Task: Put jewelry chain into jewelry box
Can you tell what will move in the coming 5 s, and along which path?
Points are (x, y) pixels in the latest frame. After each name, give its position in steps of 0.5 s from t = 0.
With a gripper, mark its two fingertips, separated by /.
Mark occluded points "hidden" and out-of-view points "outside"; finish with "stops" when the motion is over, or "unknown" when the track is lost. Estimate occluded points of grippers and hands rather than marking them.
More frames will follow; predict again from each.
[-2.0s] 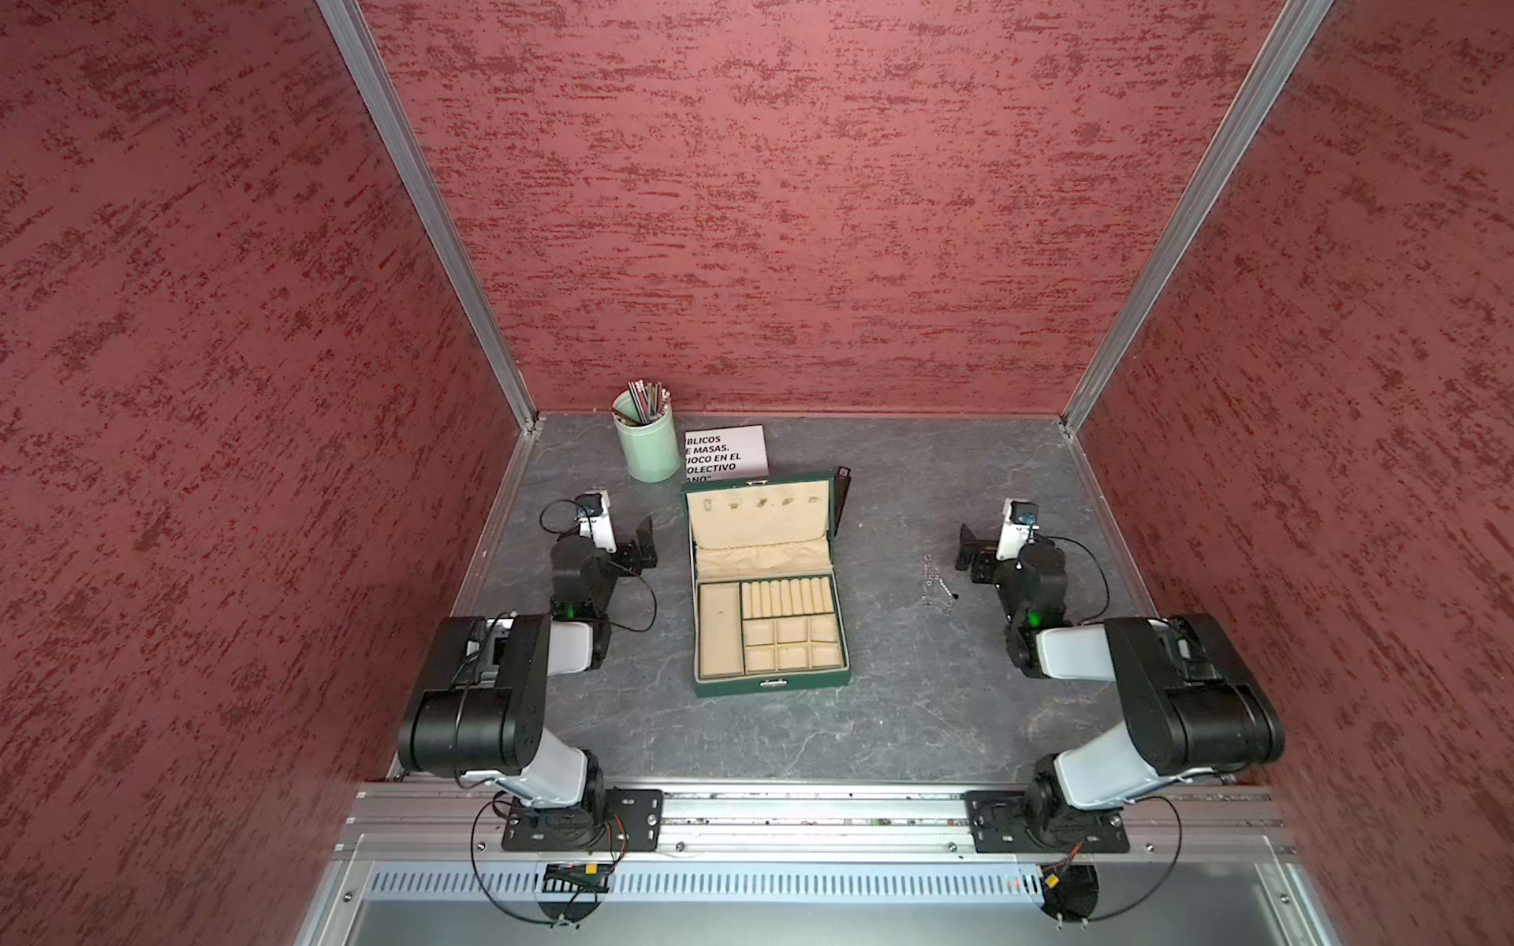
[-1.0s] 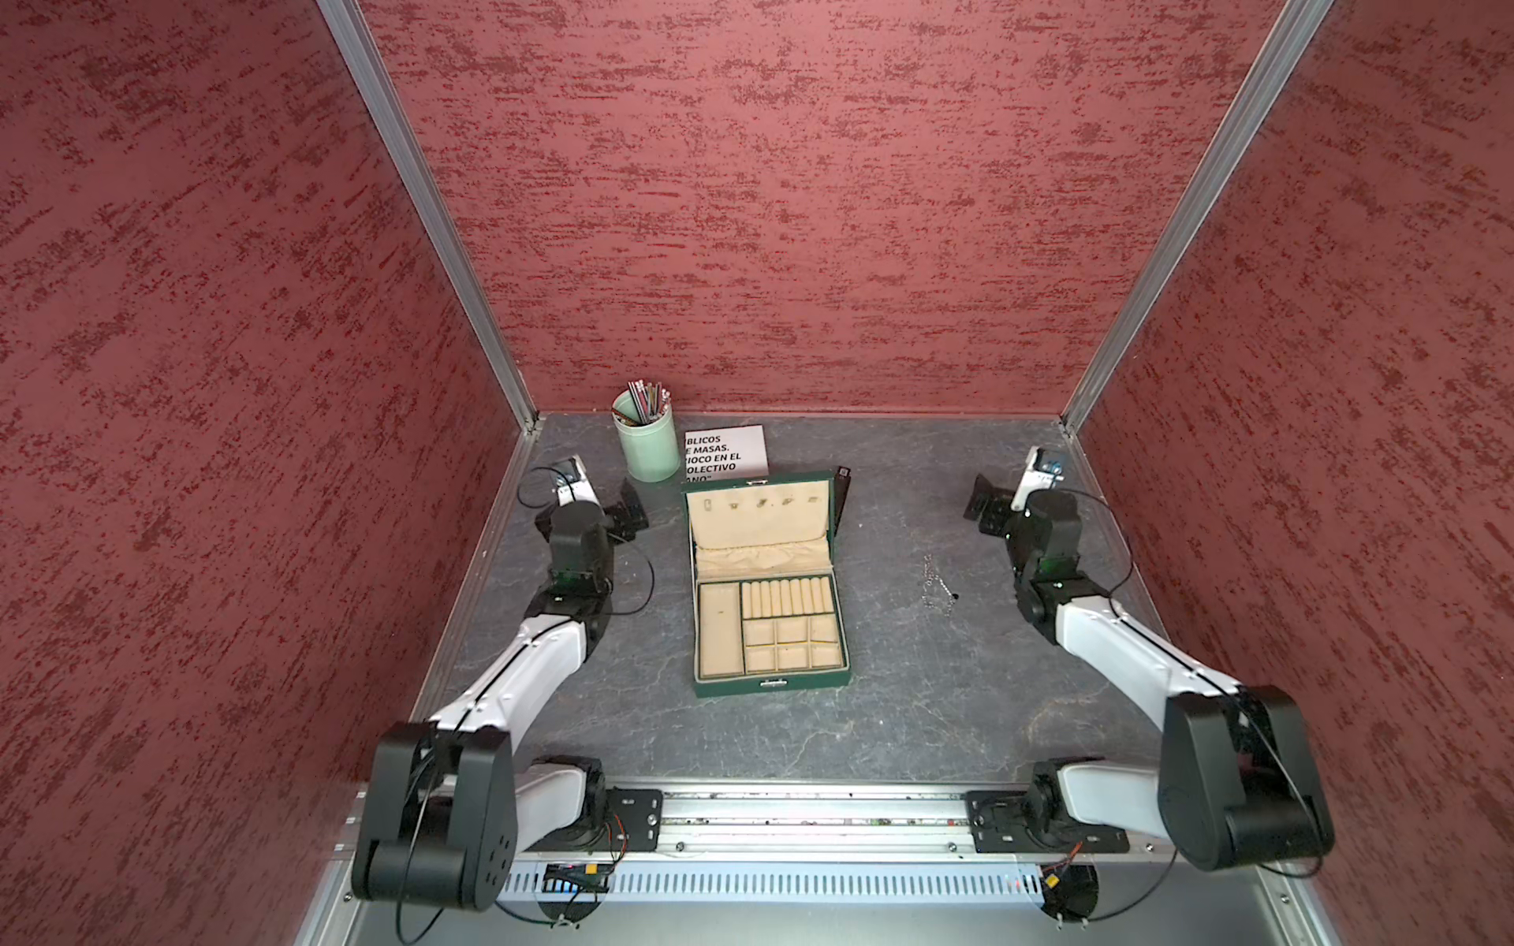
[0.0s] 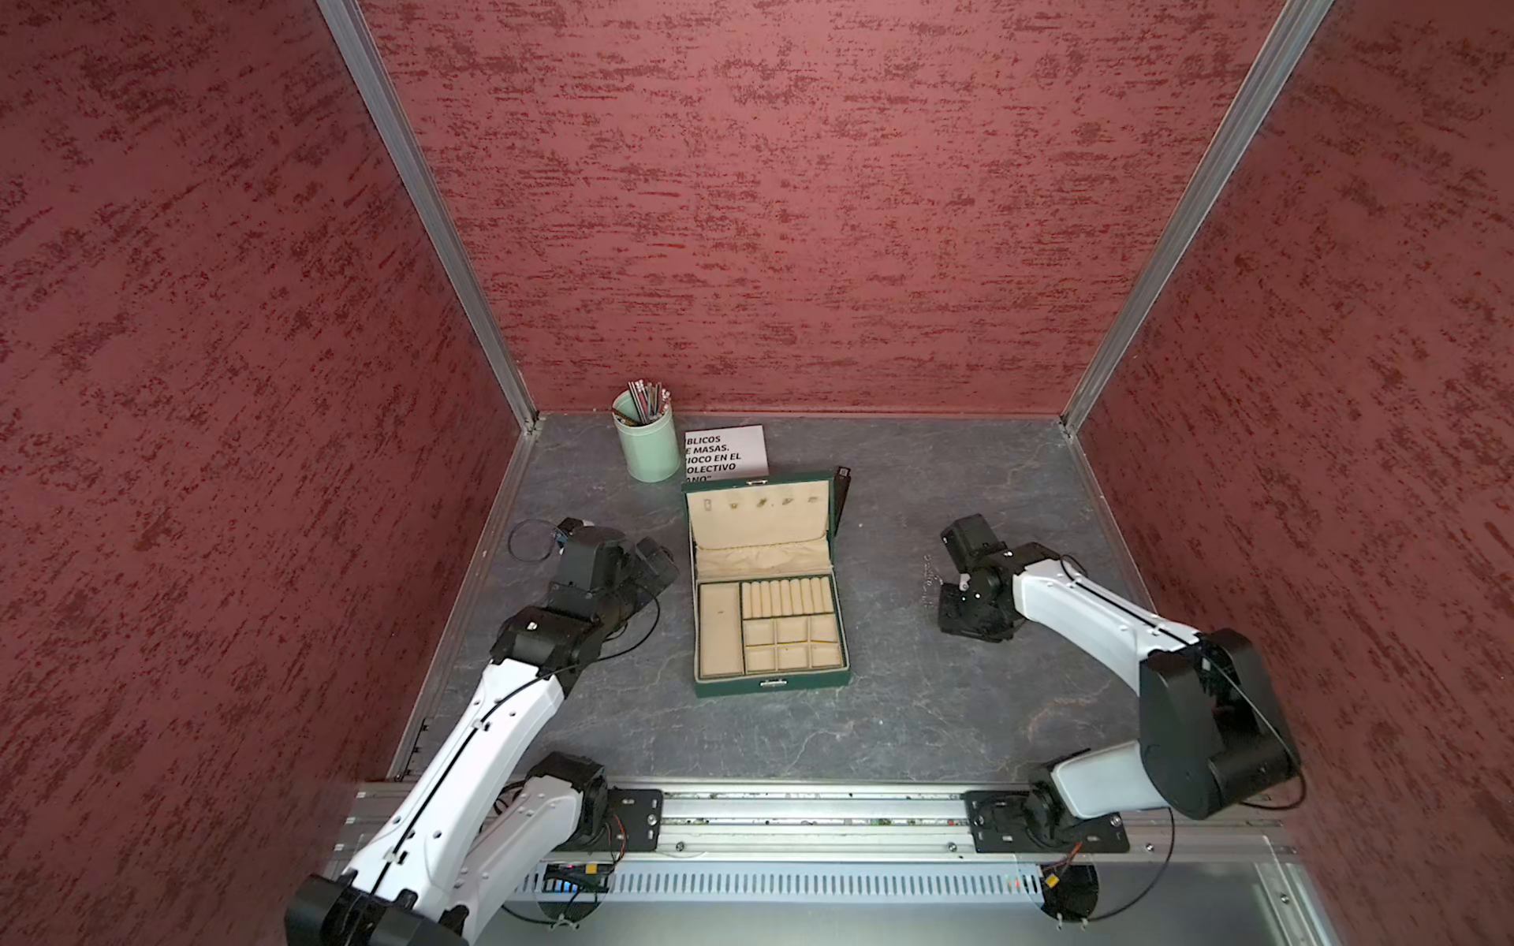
thin silver jewelry chain: (937, 582) (937, 582) (937, 582) (937, 584) (957, 572) (963, 566) (942, 567) (924, 588) (922, 594) stops
robot's left gripper: (622, 594)/(669, 555) (622, 597)/(669, 558) (622, 600)/(669, 561) (621, 601)/(667, 562) (663, 563)/(717, 543) (772, 536)/(828, 561) (840, 539)/(876, 584) (868, 540)/(887, 591) (874, 549)/(886, 598) (905, 573)/(918, 624) (894, 559)/(908, 602)
robot's right gripper: (948, 625)/(972, 629) (946, 610)/(962, 614) (946, 605)/(958, 608) (954, 603)/(955, 603) (975, 554)/(976, 554) (980, 533)/(980, 533) (965, 531)/(965, 531) (934, 562)/(935, 562) (924, 574)/(924, 573) stops

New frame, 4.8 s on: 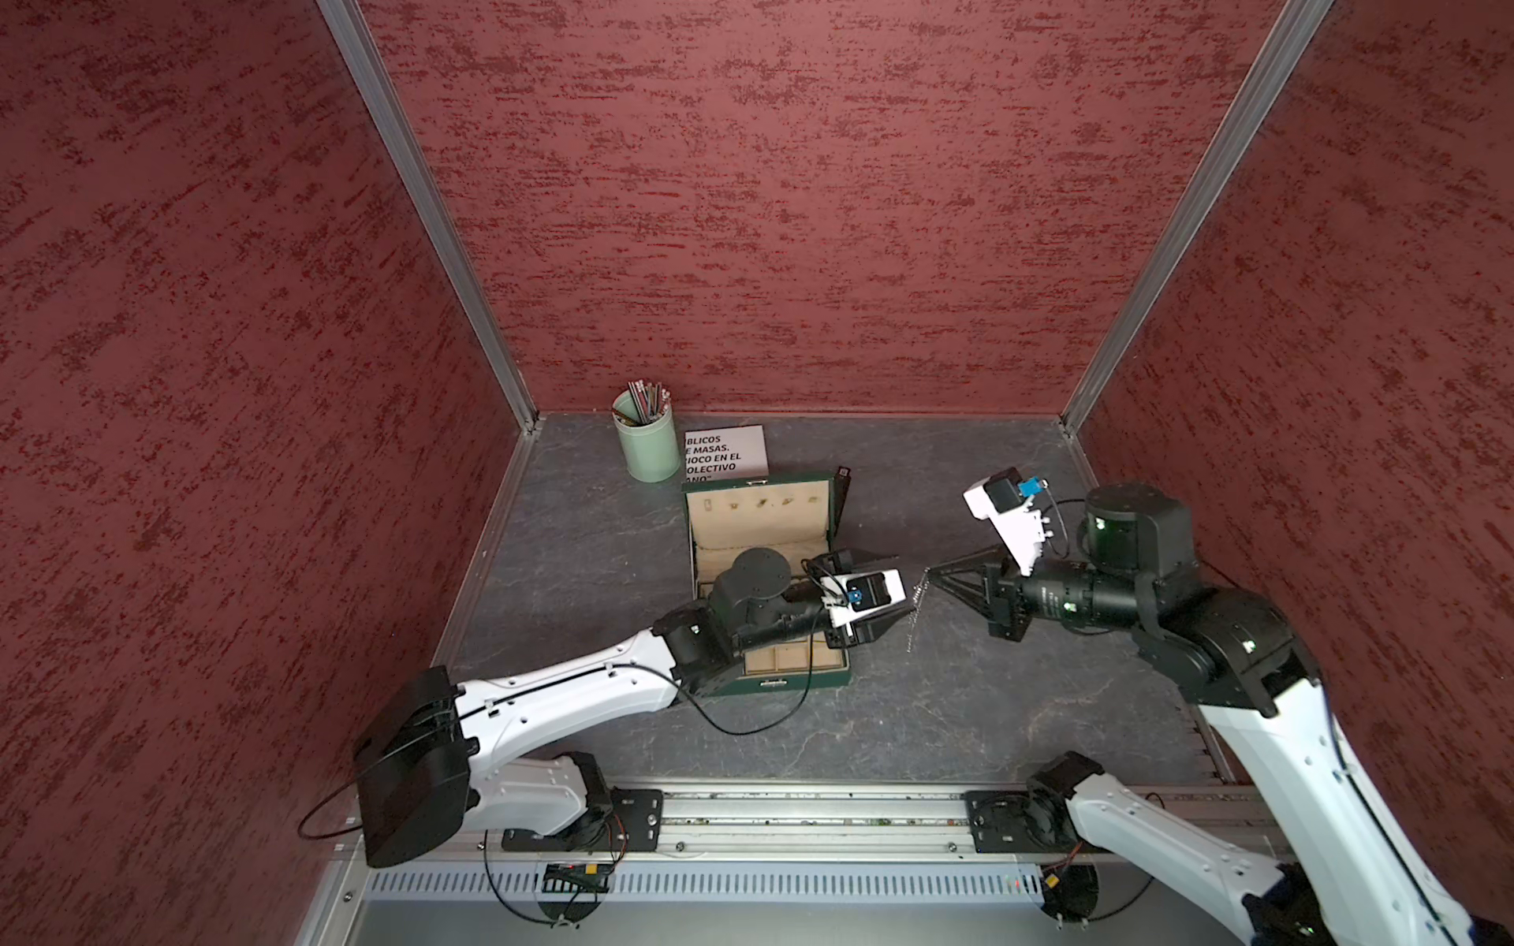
robot's left gripper: (898, 559)/(912, 607) (898, 564)/(910, 604) (901, 567)/(910, 597) (903, 562)/(912, 591) (907, 563)/(916, 590) (911, 565)/(919, 590) (911, 567)/(916, 583) (913, 569)/(917, 582) (917, 565)/(922, 581) (901, 562)/(911, 592) (871, 554)/(883, 587)

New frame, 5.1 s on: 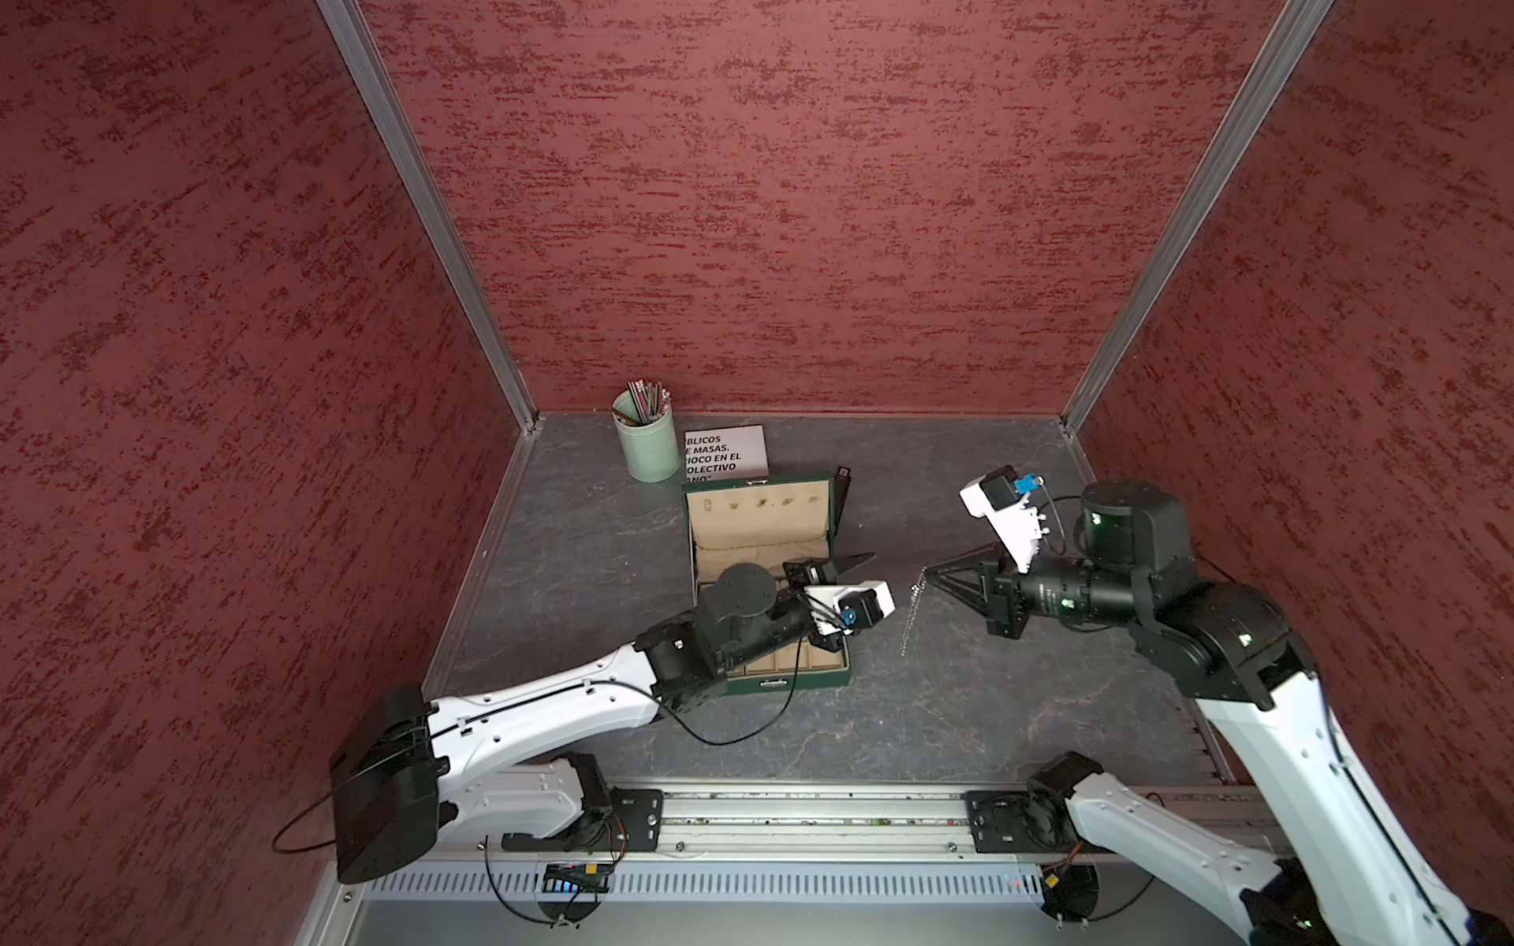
robot's left gripper: (875, 557)/(887, 591) (902, 564)/(910, 596) (911, 562)/(918, 590) (913, 565)/(921, 593) (912, 565)/(919, 592) (914, 575)/(918, 591) (895, 568)/(902, 595) (867, 557)/(874, 604) (904, 597)/(905, 645) (911, 594)/(912, 639) (915, 599)/(916, 633)

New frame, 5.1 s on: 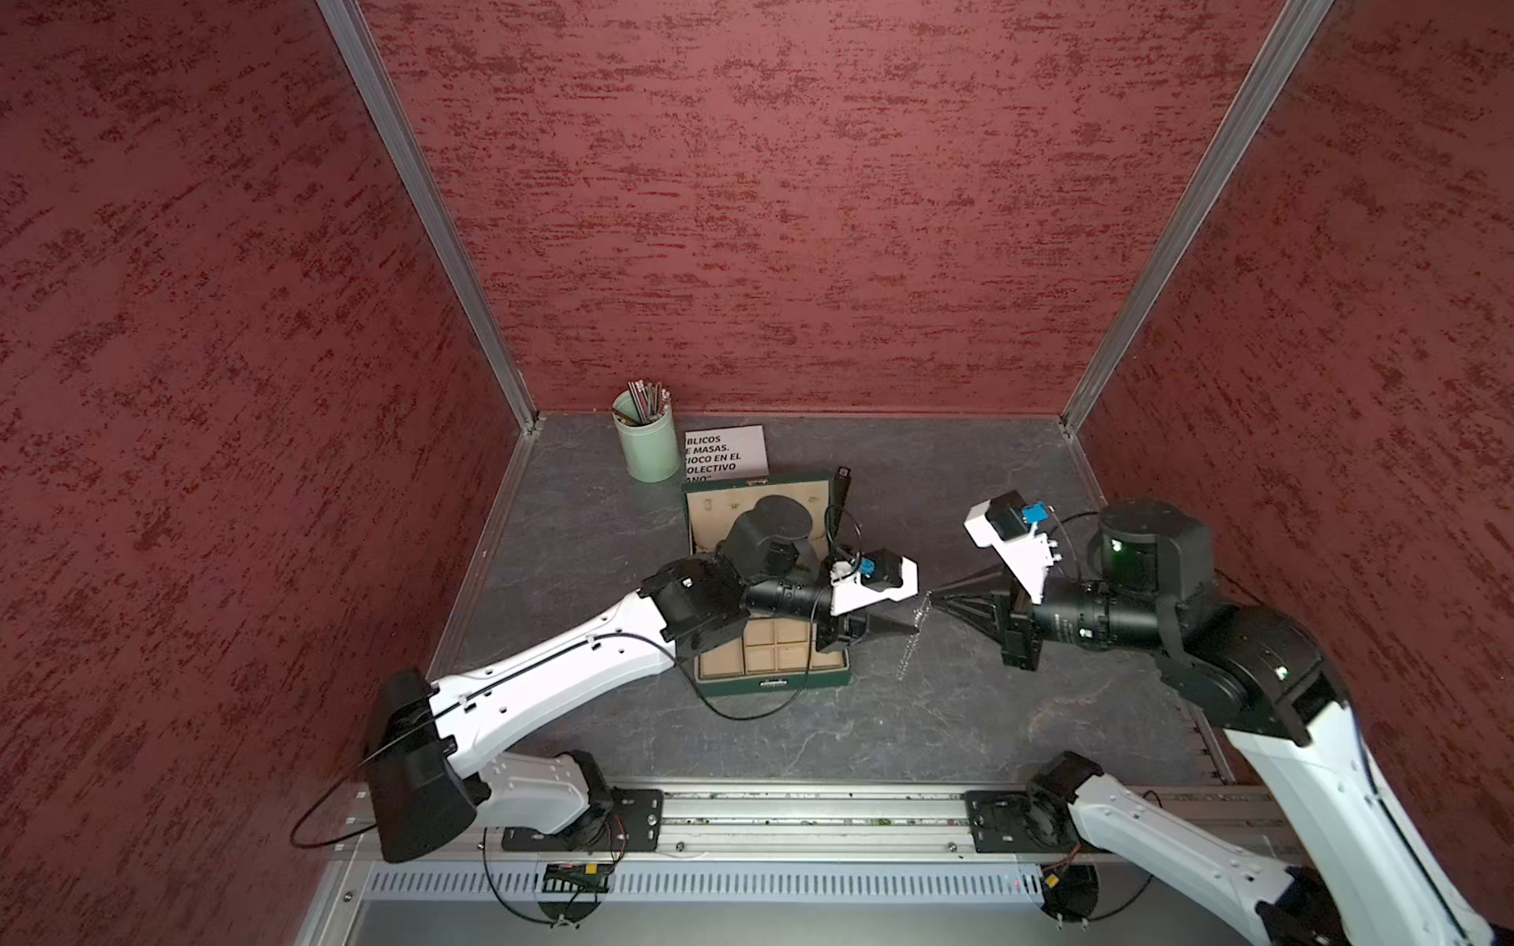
thin silver jewelry chain: (913, 631) (913, 627) (913, 627) (913, 629) (885, 611) (825, 587) (782, 572) (765, 564) (768, 565) (779, 567) (793, 558)
green jewelry box: (766, 587) (766, 587) (766, 587) (766, 587) (766, 587) (766, 587) (766, 587) (764, 587) (795, 589) (861, 593) (871, 594)
robot's left gripper: (915, 600)/(916, 631) (915, 601)/(916, 620) (916, 610)/(916, 610) (915, 601)/(915, 602) (897, 579)/(897, 580) (823, 529)/(824, 530) (758, 507)/(759, 508) (751, 518)/(752, 519) (757, 521)/(758, 522) (768, 522)/(769, 523) (785, 517)/(785, 518)
robot's right gripper: (930, 600)/(930, 600) (930, 600)/(931, 600) (931, 600)/(931, 600) (930, 604)/(933, 597) (920, 608)/(942, 575) (906, 562)/(941, 556) (848, 582)/(879, 587) (819, 608)/(839, 610) (864, 616)/(868, 616) (931, 626)/(935, 627) (896, 552)/(924, 567)

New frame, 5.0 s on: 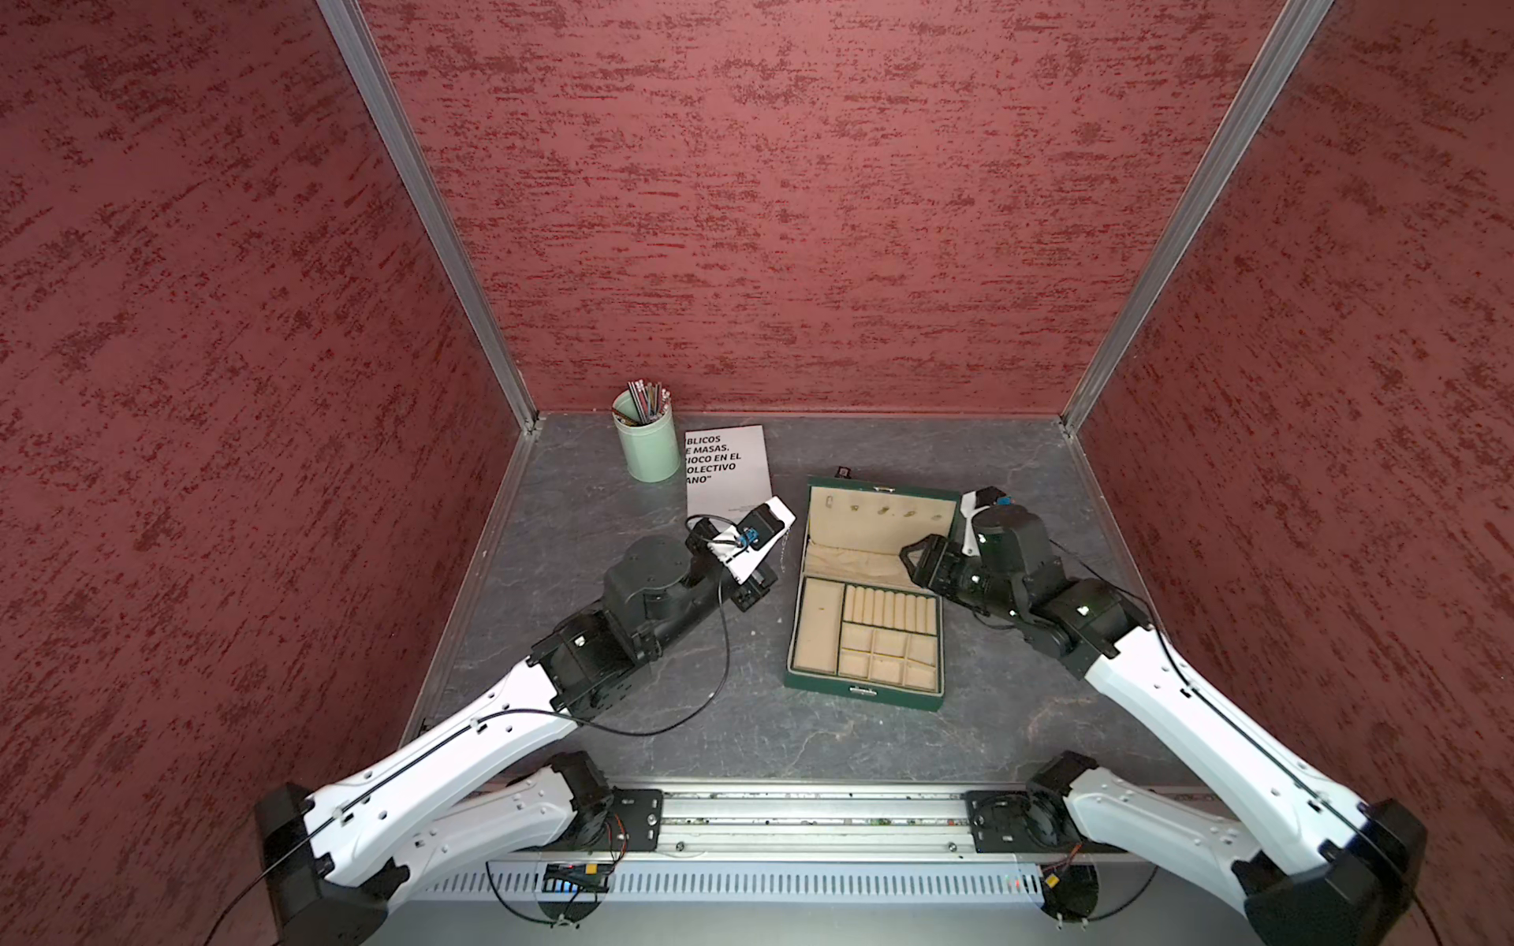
robot's right gripper: (901, 554)/(931, 568) (861, 530)/(875, 559) (858, 512)/(866, 542) (853, 501)/(860, 529) (856, 508)/(861, 531) (853, 513)/(857, 535) (852, 514)/(855, 534) (855, 506)/(867, 540) (916, 544)/(953, 564) (936, 631)/(969, 640) (926, 625)/(938, 627)

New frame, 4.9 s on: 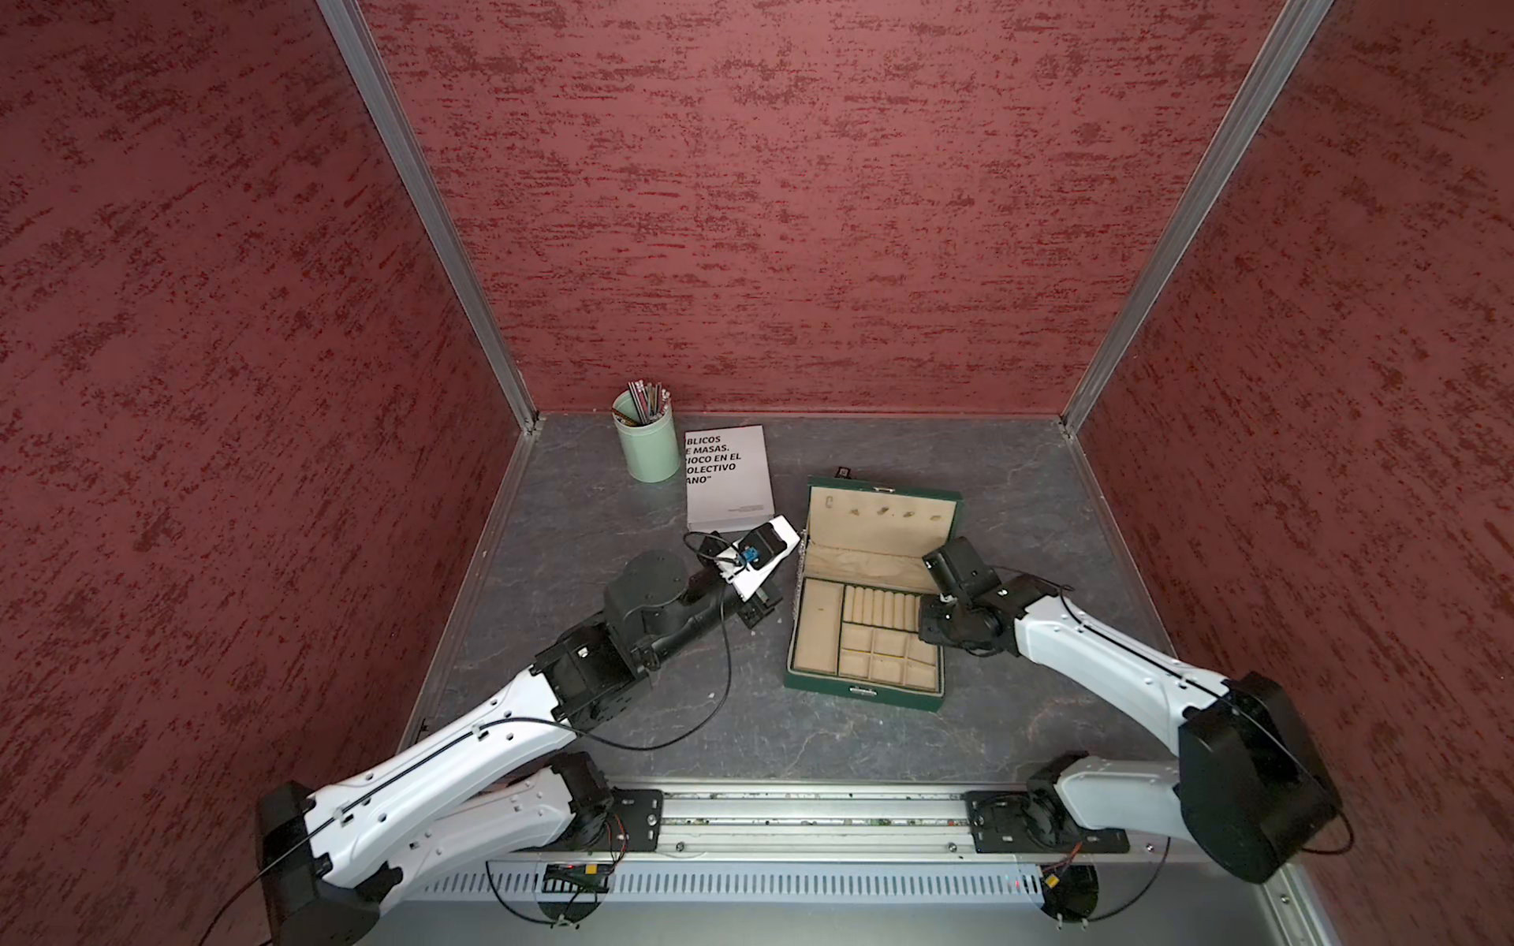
thin silver jewelry chain: (800, 575) (796, 578) (804, 591) (818, 591) (830, 594) (833, 593) (823, 572) (801, 544) (793, 519) (797, 496) (800, 489)
robot's left gripper: (799, 536)/(799, 537) (798, 535)/(799, 536) (800, 536)/(800, 537) (816, 526)/(817, 527) (832, 518)/(833, 519) (832, 518)/(832, 519) (827, 515)/(827, 516) (780, 494)/(781, 495) (774, 479)/(775, 479) (777, 464)/(779, 465) (788, 455)/(789, 455)
robot's right gripper: (925, 626)/(941, 628) (911, 607)/(917, 607) (897, 571)/(929, 570) (854, 581)/(875, 566) (824, 576)/(839, 558) (818, 570)/(828, 558) (823, 560)/(824, 559) (804, 528)/(805, 527) (798, 511)/(799, 510) (807, 496)/(808, 495) (811, 489)/(812, 489)

